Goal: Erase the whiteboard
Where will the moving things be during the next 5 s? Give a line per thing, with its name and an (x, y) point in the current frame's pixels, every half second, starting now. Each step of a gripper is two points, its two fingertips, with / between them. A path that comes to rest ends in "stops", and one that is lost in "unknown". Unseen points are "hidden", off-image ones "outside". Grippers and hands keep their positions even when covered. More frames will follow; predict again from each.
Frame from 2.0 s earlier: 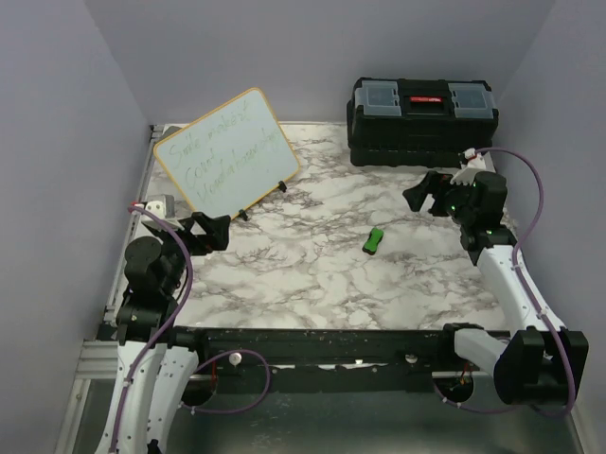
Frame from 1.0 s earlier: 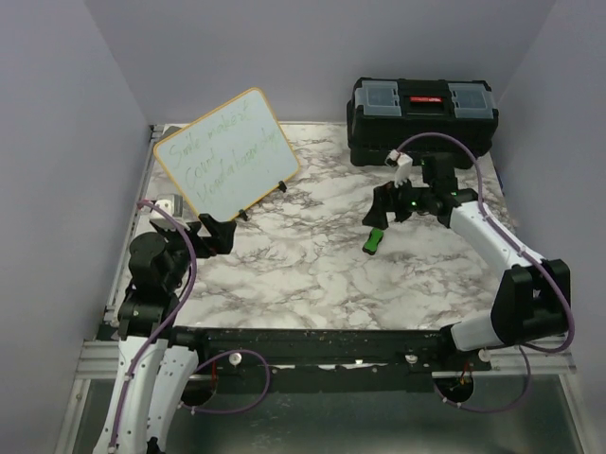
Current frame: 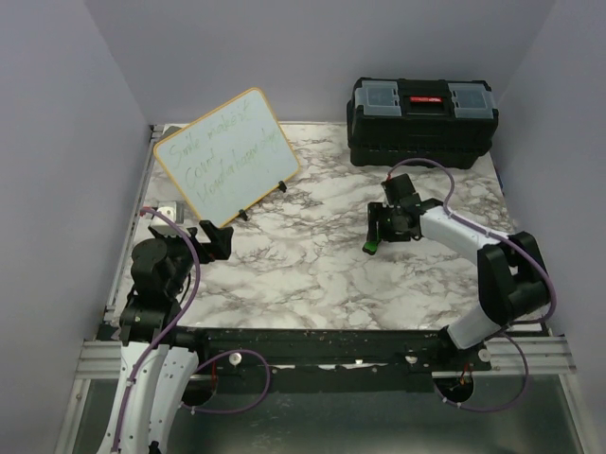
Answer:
green eraser: (373, 240) (373, 240) (373, 240) (374, 240) (373, 241) (373, 242) (372, 243) (365, 237) (352, 230) (344, 232) (342, 236)
robot's left gripper: (198, 228)/(231, 227) (197, 227)/(231, 227) (197, 226)/(231, 226) (197, 226)/(231, 226) (197, 226)/(231, 226) (197, 226)/(231, 227) (197, 226)/(231, 227) (197, 226)/(231, 227) (179, 208)/(209, 197) (160, 191)/(177, 175) (160, 190)/(178, 183)
robot's right gripper: (368, 239)/(389, 239) (366, 239)/(384, 240) (367, 238)/(382, 237) (369, 238)/(382, 237) (370, 239)/(377, 237) (365, 245)/(378, 237) (367, 244)/(376, 239) (370, 240)/(371, 239) (351, 226)/(352, 226) (344, 230)/(344, 230) (343, 234)/(344, 233)

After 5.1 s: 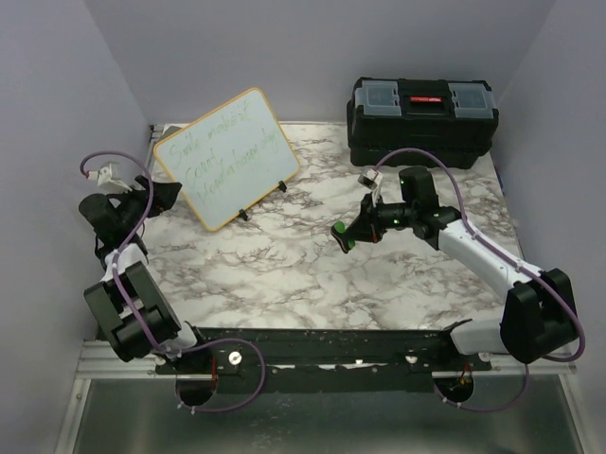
robot's left gripper: (161, 188)/(177, 183) (163, 181)/(175, 179) (166, 176)/(173, 175) (174, 174)/(178, 172) (178, 176)/(180, 174) (181, 174)/(181, 174) (183, 175)/(183, 174) (186, 180)/(186, 180) (188, 182)/(189, 182) (190, 184)/(191, 184) (194, 187)/(194, 186)

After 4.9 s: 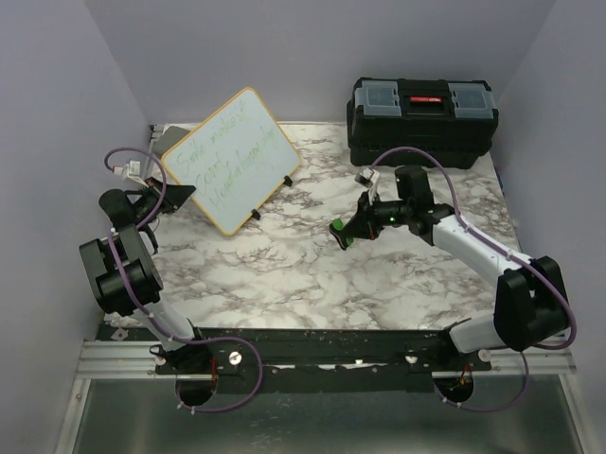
yellow-framed whiteboard: (233, 162) (236, 161) (236, 161) (236, 161) (236, 160) (236, 160) (230, 156) (236, 160) (253, 166) (268, 171) (280, 176)
green eraser: (341, 234) (326, 206) (314, 193) (314, 194) (314, 195) (315, 195) (315, 196) (315, 194) stops
robot's left gripper: (192, 186)/(192, 186) (197, 188)/(197, 188) (198, 189)/(198, 189) (203, 197)/(206, 195) (199, 203)/(203, 197) (203, 198)/(206, 194) (207, 189)/(207, 188) (214, 193)/(215, 193) (237, 205)/(237, 205) (251, 216)/(251, 216) (261, 221)/(262, 221)
robot's right gripper: (342, 231)/(342, 231) (326, 206)/(327, 205) (315, 192)/(315, 192) (315, 195)/(315, 195) (315, 195)/(316, 194) (315, 195)/(316, 195) (316, 195)/(316, 194) (316, 193)/(316, 192) (318, 191)/(318, 190) (318, 192)/(319, 191) (314, 190)/(314, 189)

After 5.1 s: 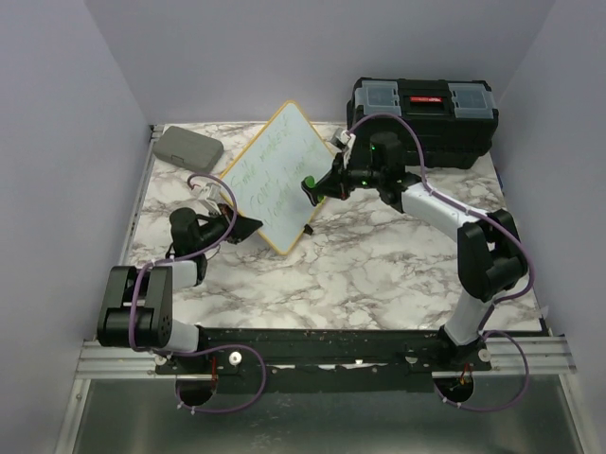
yellow-framed whiteboard: (282, 177) (291, 185) (295, 183) stops
green eraser: (312, 190) (312, 186) (299, 190) (284, 183) (277, 184) (272, 185) (268, 184) (260, 188) (254, 188) stops
robot's left gripper: (261, 222)/(261, 222) (267, 229)/(268, 229) (269, 225)/(271, 225) (268, 229)/(275, 230) (262, 225)/(269, 225) (254, 218)/(260, 218) (257, 210)/(258, 210) stops
robot's right gripper: (313, 189)/(314, 188) (312, 186)/(313, 185) (300, 190)/(301, 189) (285, 175)/(285, 174) (281, 180)/(281, 179) (275, 179)/(275, 178) (270, 182)/(270, 181) (261, 187)/(261, 186) (255, 188)/(256, 187) (256, 180)/(257, 179) (258, 183)/(259, 182)

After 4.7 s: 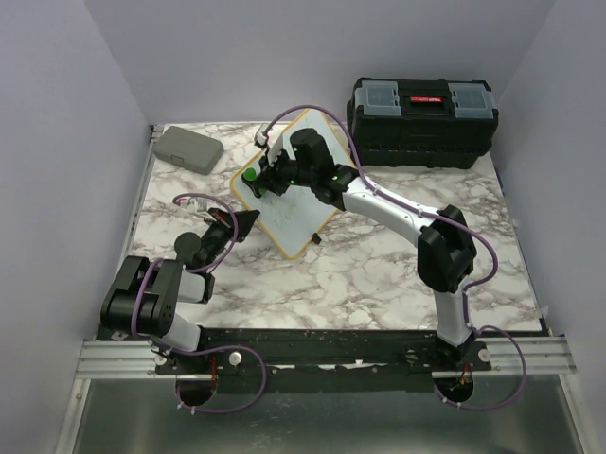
green eraser: (253, 183) (256, 186) (257, 188) (258, 190) (259, 191) (261, 201) (257, 192) (253, 187) (255, 191) (254, 180) (260, 192)
robot's right gripper: (256, 180)/(257, 179) (257, 186)/(258, 185) (256, 191)/(256, 190) (259, 183)/(259, 182) (260, 191)/(261, 190) (264, 205)/(264, 204) (256, 188)/(257, 187) (255, 187)/(256, 186) (258, 194)/(258, 193) (256, 176)/(257, 175) (259, 195)/(259, 194)

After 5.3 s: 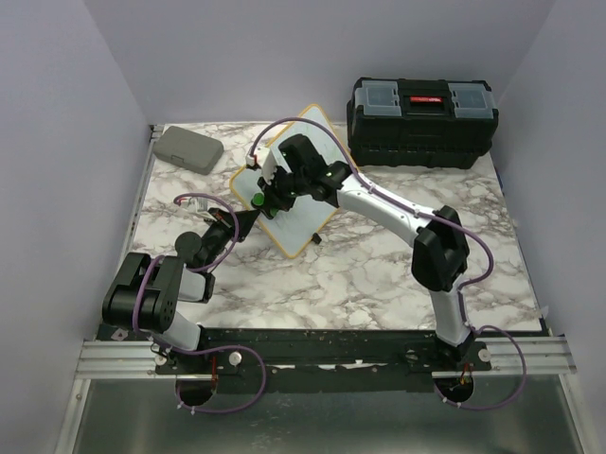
green eraser: (264, 205) (262, 193) (261, 197) (267, 194) (272, 182) (269, 184) (267, 182) (265, 175) (270, 180) (268, 176) (265, 169)
robot's right gripper: (264, 205)/(265, 204) (265, 192)/(266, 191) (260, 201)/(260, 200) (267, 199)/(268, 198) (272, 181)/(272, 180) (268, 184)/(269, 183) (270, 187)/(270, 186) (262, 167)/(263, 166) (273, 186)/(274, 185) (266, 169)/(267, 168) (267, 168)/(268, 167)

